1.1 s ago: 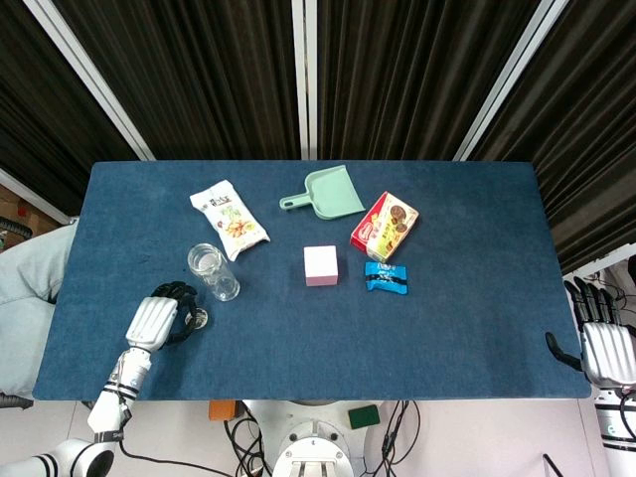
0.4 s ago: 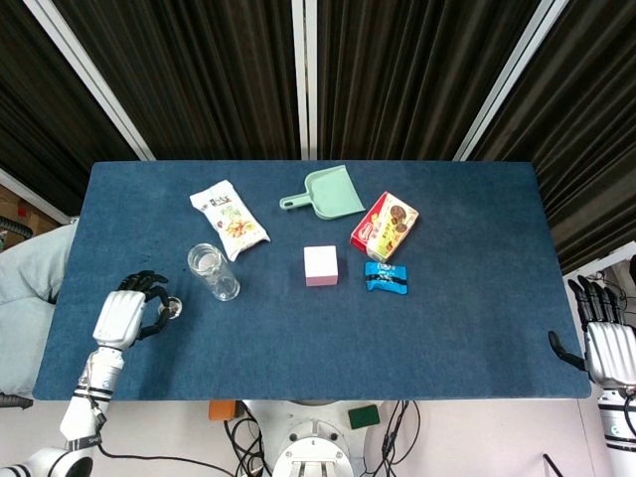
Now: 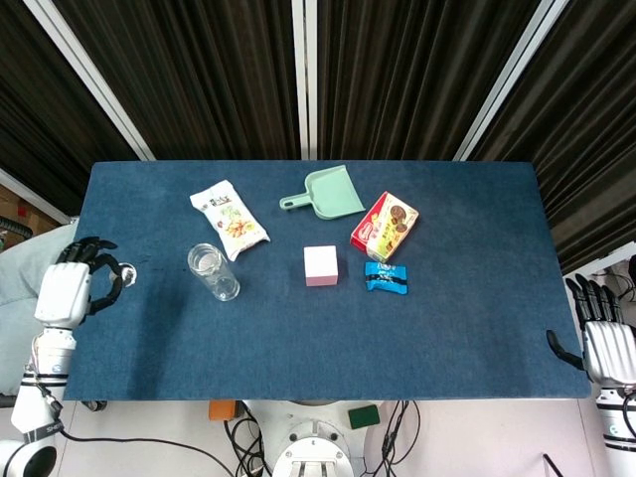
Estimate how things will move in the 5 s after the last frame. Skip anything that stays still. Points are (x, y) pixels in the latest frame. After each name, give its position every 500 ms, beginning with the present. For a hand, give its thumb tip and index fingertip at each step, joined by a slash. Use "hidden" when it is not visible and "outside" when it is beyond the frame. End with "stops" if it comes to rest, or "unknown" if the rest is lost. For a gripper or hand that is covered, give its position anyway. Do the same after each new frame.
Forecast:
small round metal strainer: (123, 275) (159, 250) (192, 249) (202, 255) (203, 257) stops
left robot hand: (119, 279)/(118, 271) (153, 254)/(153, 246) (188, 253)/(188, 246) (196, 258)/(196, 250) (197, 259)/(198, 252) (198, 259)/(198, 240) (198, 261)/(195, 227) (200, 272)/(194, 239) (203, 288)/(197, 261) stops

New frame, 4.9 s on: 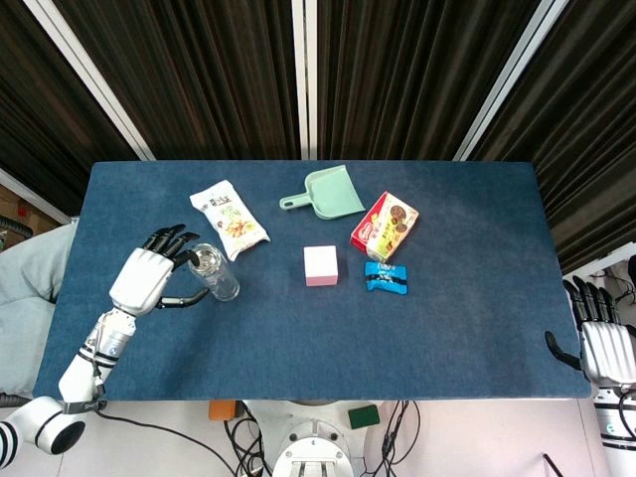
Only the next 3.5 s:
left robot hand: (207, 290)/(198, 264) (210, 291)/(200, 266) (210, 291)/(200, 267) (210, 291)/(200, 267) (210, 291)/(200, 267) (188, 290)/(179, 251) (139, 305)/(127, 247) (112, 331)/(93, 273)

